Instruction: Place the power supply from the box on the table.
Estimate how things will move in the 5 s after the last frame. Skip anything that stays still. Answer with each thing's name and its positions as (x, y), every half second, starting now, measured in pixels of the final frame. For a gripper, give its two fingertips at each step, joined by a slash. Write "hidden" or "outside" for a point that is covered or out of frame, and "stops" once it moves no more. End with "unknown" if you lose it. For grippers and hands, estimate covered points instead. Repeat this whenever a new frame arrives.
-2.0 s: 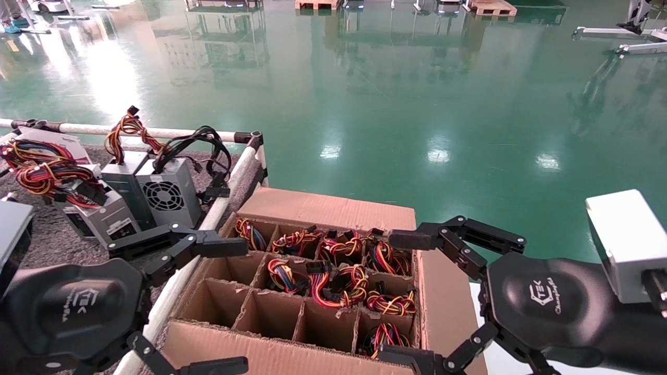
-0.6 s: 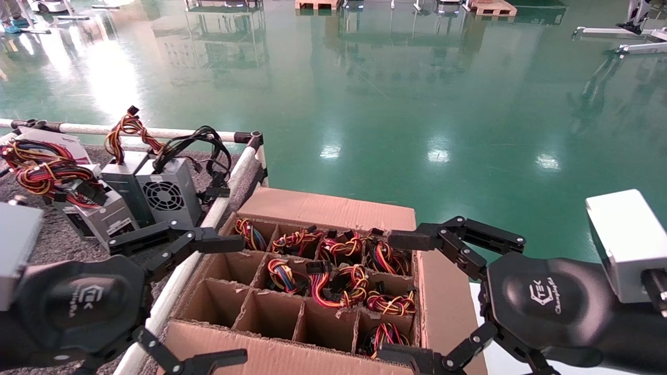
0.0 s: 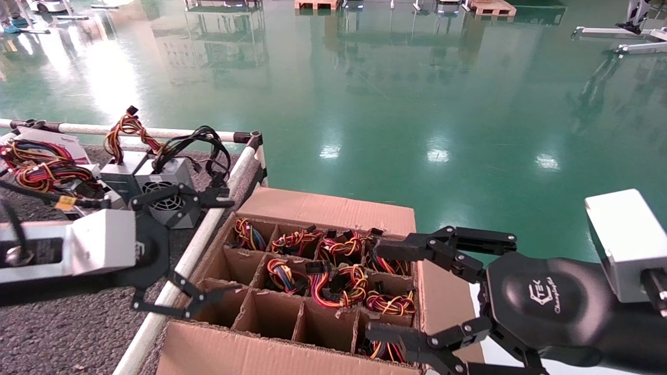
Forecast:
left gripper: (233, 203)/(230, 291) (229, 192)/(226, 255) (221, 196)/(220, 256) (223, 200)/(224, 257) (226, 204)/(226, 261) (225, 198)/(225, 256) (232, 196)/(231, 251) (240, 194)/(240, 249) stops
right gripper: (375, 248)/(366, 331) (367, 270)/(362, 305) (366, 278)/(364, 291) stops

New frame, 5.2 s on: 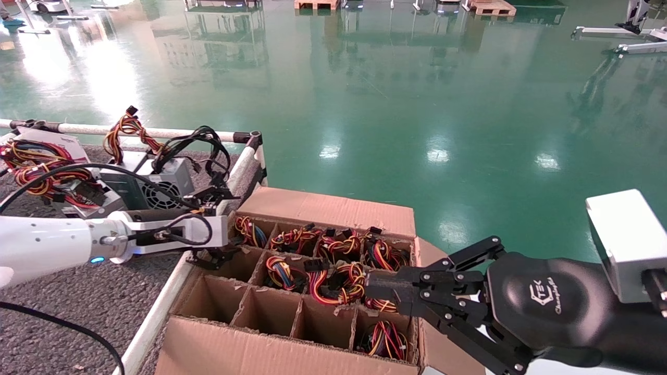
left gripper: (241, 197)/(242, 249) (233, 198)/(233, 251) (230, 196)/(230, 251) (232, 187)/(236, 244) (239, 182)/(243, 240) (244, 185)/(246, 240) (248, 187)/(248, 241) (246, 189)/(246, 241) (248, 191)/(249, 240) (254, 202)/(253, 233) (246, 196)/(243, 221)

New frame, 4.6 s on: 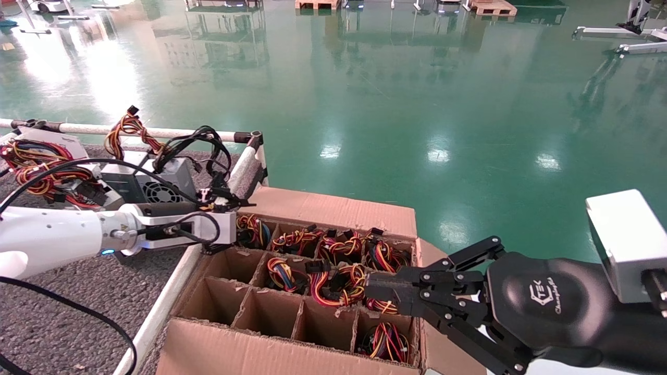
silver power supply with coloured cables: (252, 250) (249, 243) (246, 235) (243, 228) (203, 195) (163, 182) (133, 201) (151, 189) (134, 222) (136, 227) (138, 231)
left gripper: (255, 204)/(253, 231) (244, 194)/(241, 218) (232, 185)/(228, 206) (220, 175)/(216, 193) (166, 87)/(162, 114) (115, 51)/(113, 84) (88, 77)/(87, 106) (98, 102)/(98, 128) (100, 125)/(98, 143) (107, 135)/(105, 152) (115, 146)/(113, 161)

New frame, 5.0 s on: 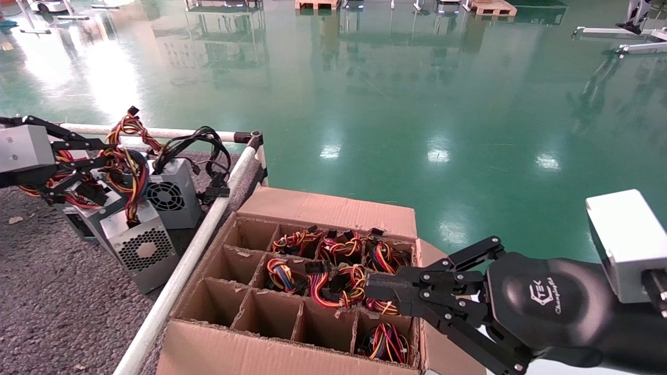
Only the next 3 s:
left gripper: (115, 146)/(113, 161) (110, 135)/(107, 178) (105, 123)/(101, 194) (100, 112)/(95, 195) (97, 105)/(90, 180) (92, 105)/(86, 179) (87, 105)/(83, 178)

